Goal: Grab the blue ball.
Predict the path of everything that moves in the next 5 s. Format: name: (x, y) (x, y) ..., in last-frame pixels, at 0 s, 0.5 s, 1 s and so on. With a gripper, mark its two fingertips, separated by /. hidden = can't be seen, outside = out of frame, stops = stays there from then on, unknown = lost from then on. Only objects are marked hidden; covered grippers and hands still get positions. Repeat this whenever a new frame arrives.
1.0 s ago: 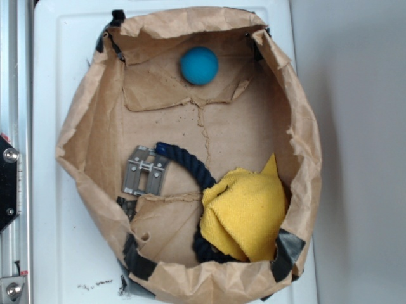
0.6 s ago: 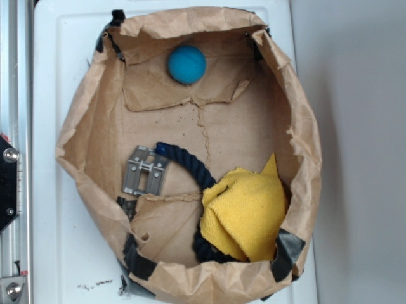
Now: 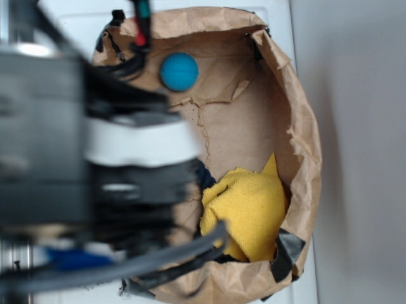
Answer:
black robot gripper: (143, 133)/(143, 212) (208, 76)/(208, 145) (200, 60)/(200, 123) (205, 63)/(204, 125) (223, 63)/(220, 124) (236, 63)/(231, 123) (234, 62)/(224, 120) (230, 59)/(215, 115) (225, 57)/(206, 111) (218, 66)/(201, 108) (213, 71)/(198, 107)

